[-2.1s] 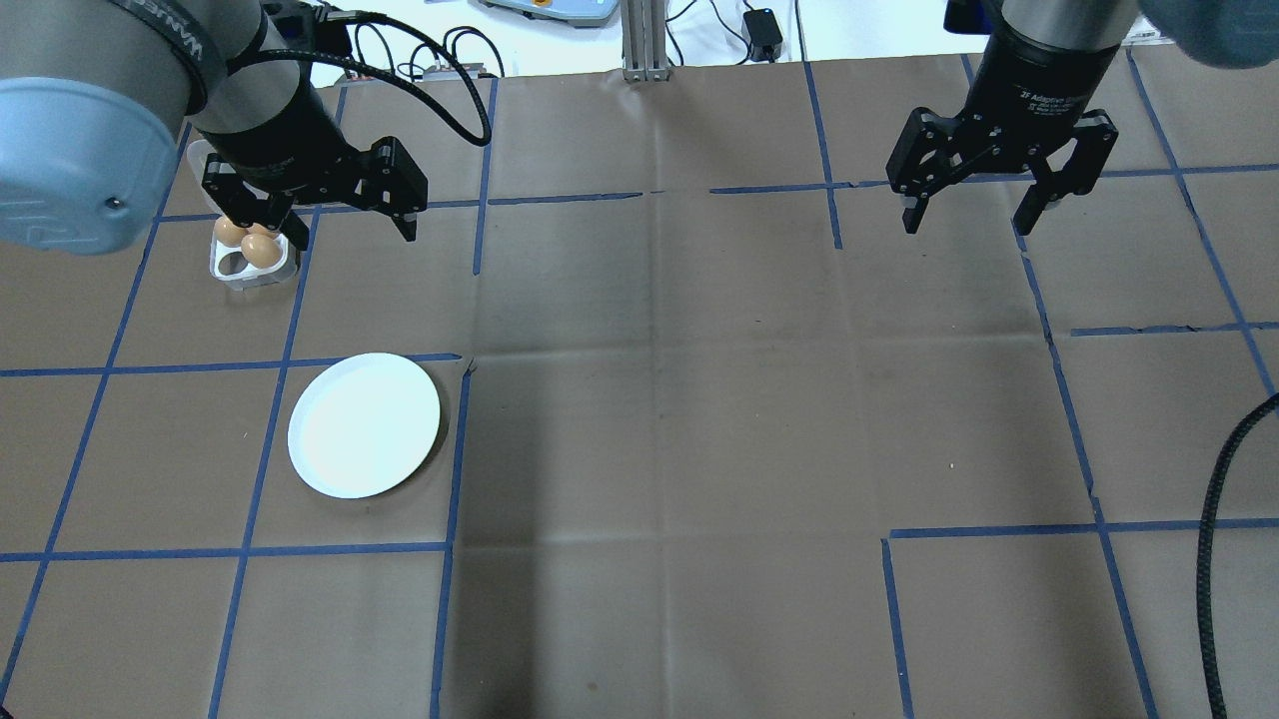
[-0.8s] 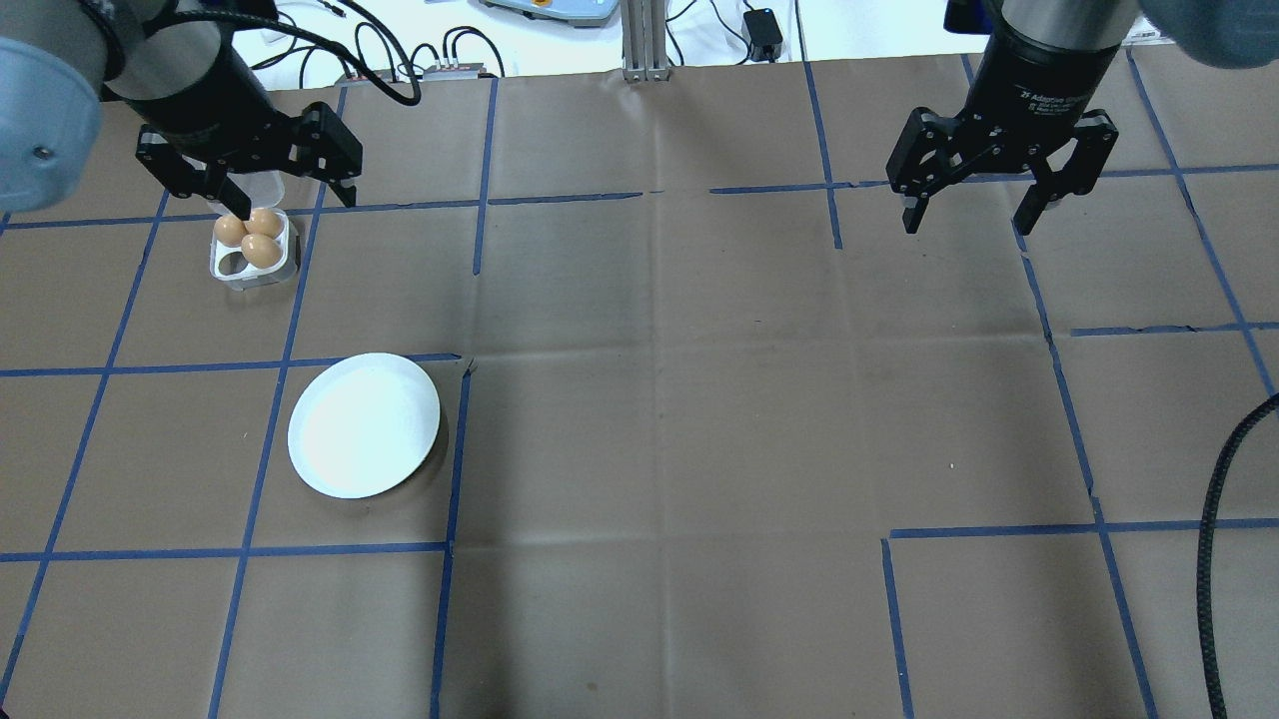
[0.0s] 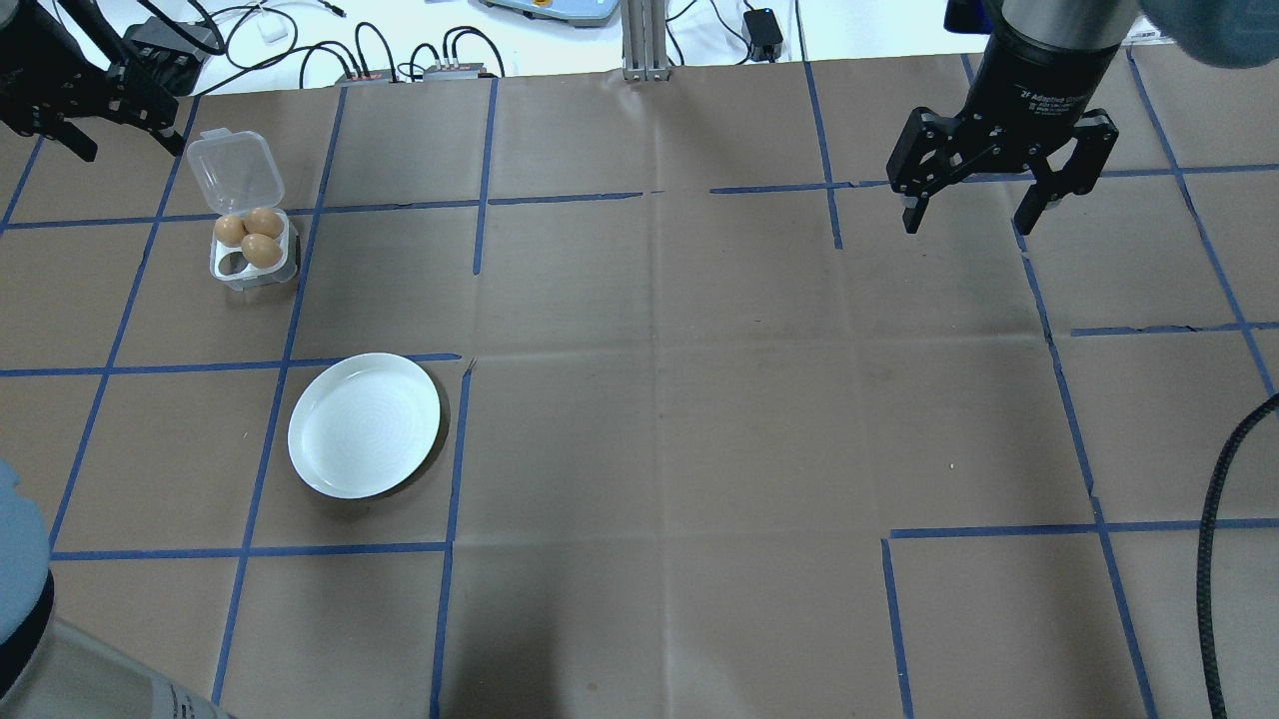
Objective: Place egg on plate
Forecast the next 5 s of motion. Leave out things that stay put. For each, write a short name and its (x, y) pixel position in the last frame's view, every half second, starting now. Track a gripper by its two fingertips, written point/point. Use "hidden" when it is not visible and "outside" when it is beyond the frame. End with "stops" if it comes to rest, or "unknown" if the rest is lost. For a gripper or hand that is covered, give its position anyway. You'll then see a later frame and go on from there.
brown egg: (262, 250) (262, 250) (262, 250) (262, 250) (262, 250) (262, 250) (257, 247) (235, 236) (258, 259) (337, 363) (361, 406)
robot's left gripper: (95, 153)/(178, 149) (154, 195)/(226, 191) (210, 244)/(274, 240) (226, 253)/(276, 250) (234, 250)/(279, 246) (243, 249)/(275, 246) (250, 247)/(267, 246) (228, 229)/(246, 228) (245, 256)/(265, 253) (337, 380)/(357, 377) (321, 414)/(393, 401)

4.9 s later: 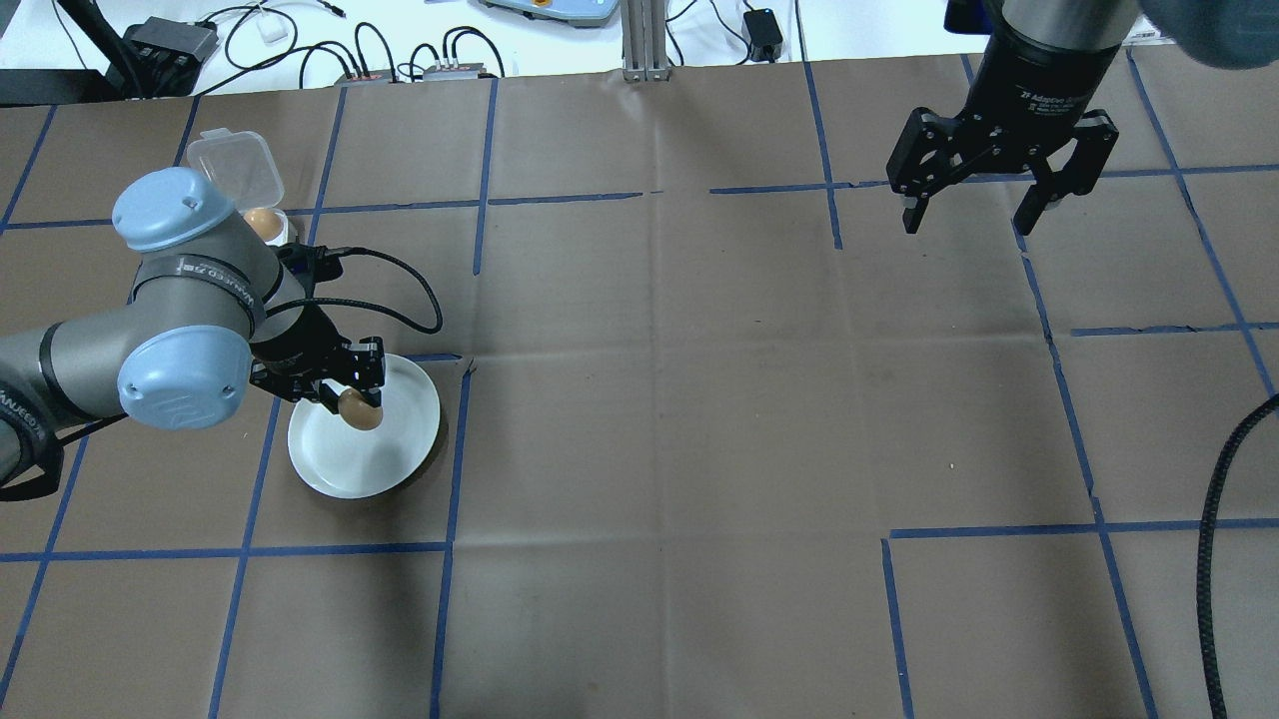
brown egg: (360, 409) (372, 383) (384, 371) stops
robot's left gripper: (320, 413)/(392, 400) (304, 390)/(379, 377) (251, 319)/(338, 305) (217, 230)/(311, 214) (138, 156)/(221, 142) (143, 159)/(217, 149) (141, 165)/(210, 173) (153, 168)/(200, 200) (189, 170)/(203, 217) (216, 186)/(223, 233) (226, 201)/(235, 248)

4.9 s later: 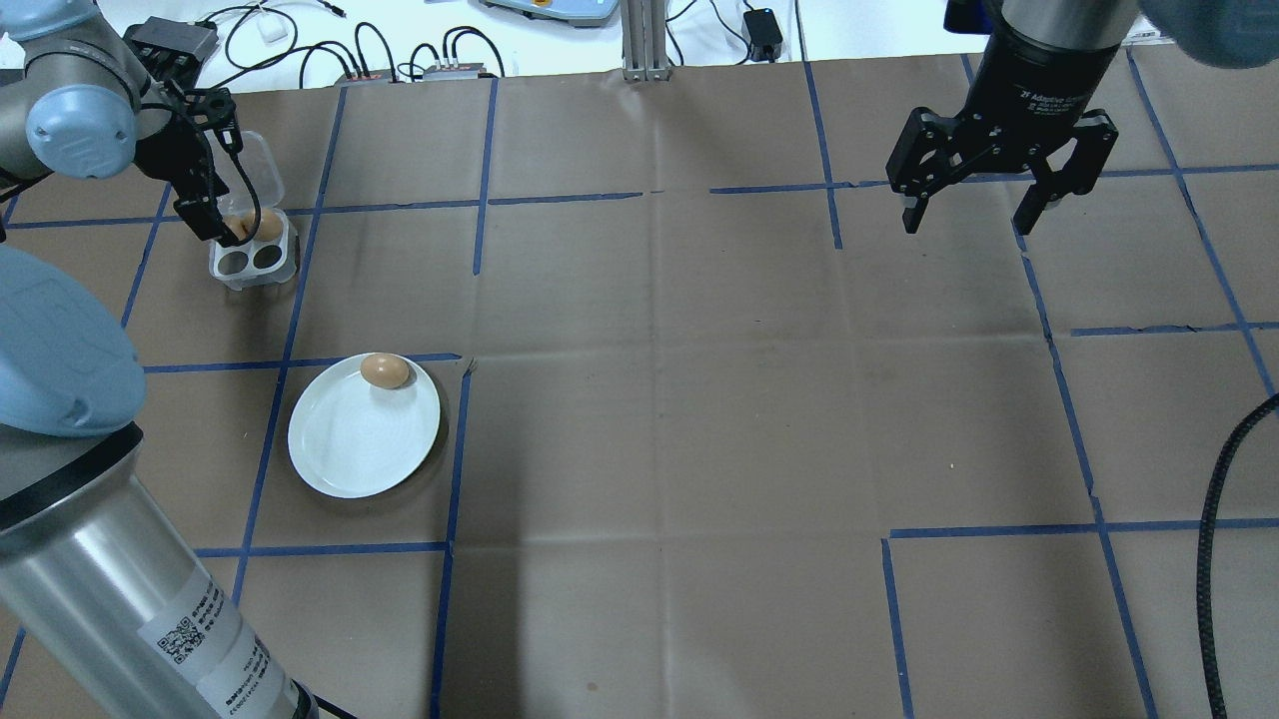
brown egg: (230, 230) (230, 230) (230, 230) (230, 230) (229, 226) (216, 209) (219, 221) (273, 318) (325, 400) (360, 419) (373, 418)
robot's left gripper: (225, 200)/(234, 247) (225, 210)/(234, 254) (226, 217)/(234, 250) (228, 218)/(234, 242) (226, 218)/(230, 235) (214, 205)/(219, 223) (183, 198)/(194, 213) (256, 314)/(275, 320) (322, 414)/(352, 417) (308, 417)/(379, 421) (273, 351)/(350, 349)

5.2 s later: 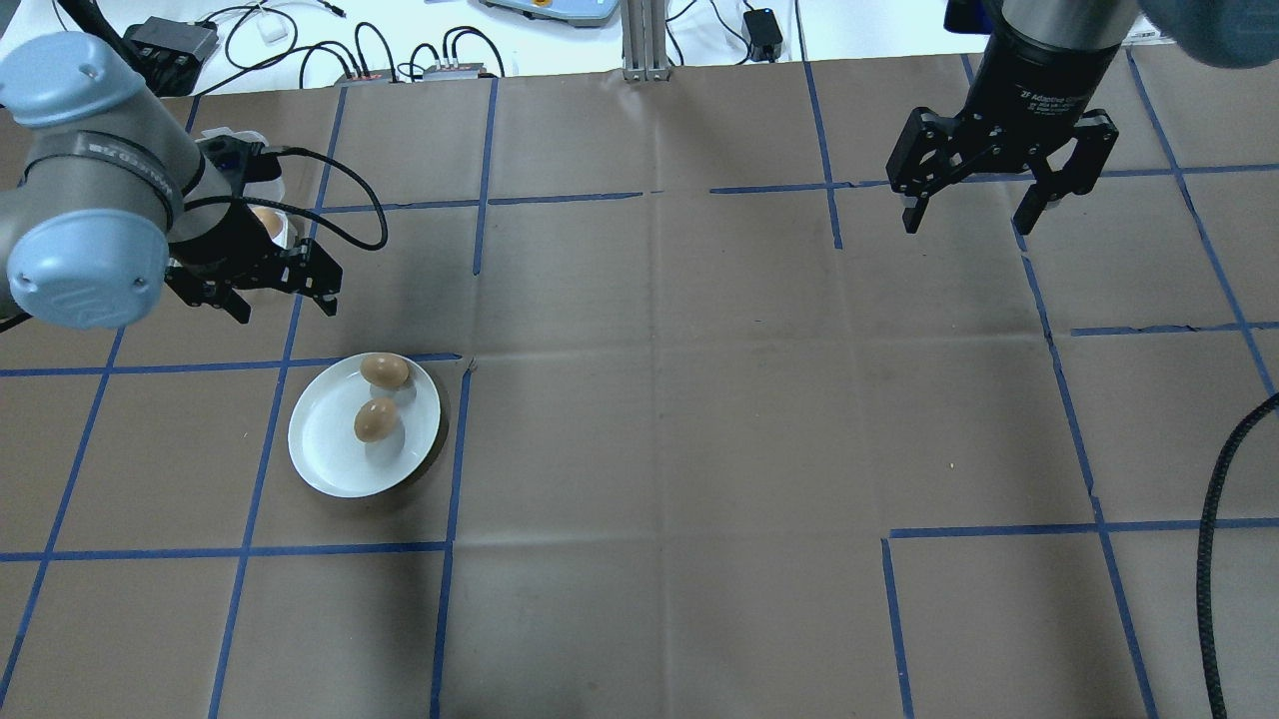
brown egg: (376, 419) (396, 431) (411, 437) stops
brown egg: (262, 224) (262, 224) (262, 224) (262, 224) (262, 224) (262, 224) (259, 222) (271, 252) (290, 296) (329, 384) (354, 402)
robot's left gripper: (252, 320)/(333, 315) (201, 250)/(280, 241) (176, 191)/(247, 183) (213, 209)/(272, 204) (233, 220)/(280, 216) (250, 224)/(278, 221) (254, 220)/(270, 219) (229, 199)/(245, 198) (276, 270)/(293, 267) (318, 400)/(357, 394) (297, 404)/(370, 393)

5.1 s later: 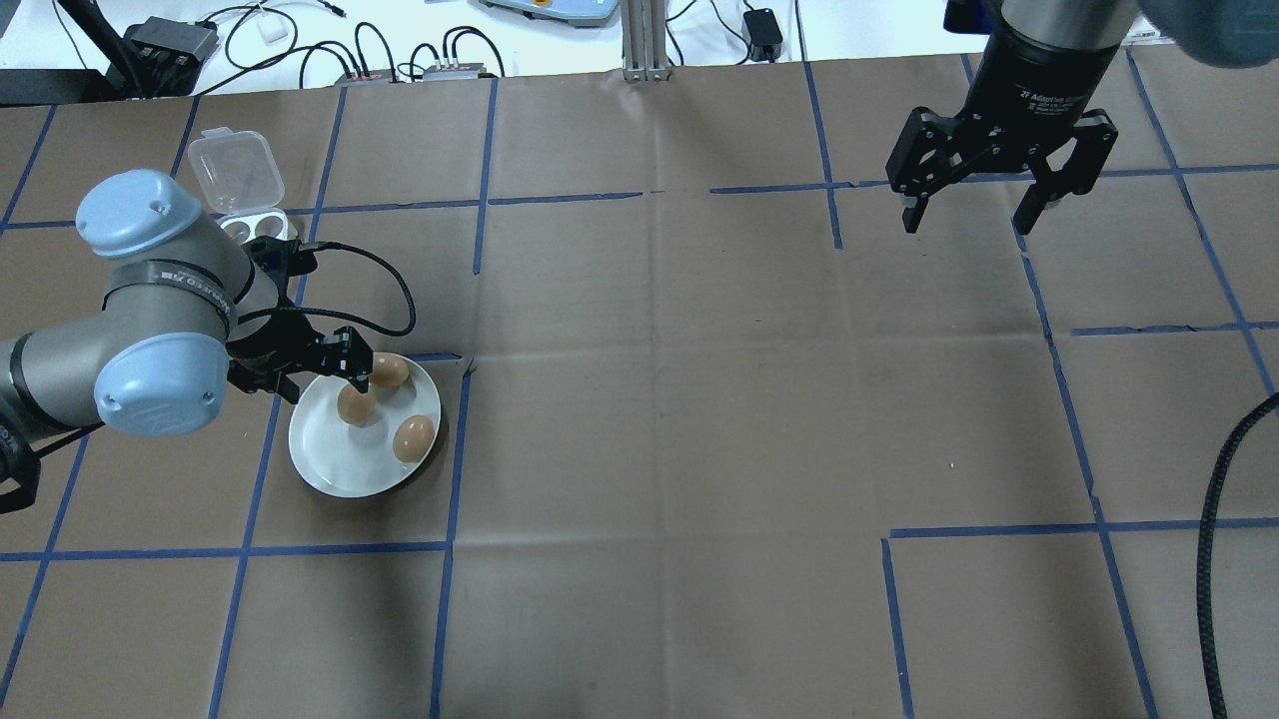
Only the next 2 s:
robot's left gripper: (293, 399)/(367, 388) (246, 362)/(332, 346) (267, 300)/(362, 281) (306, 258)/(405, 241) (301, 255)/(402, 240)

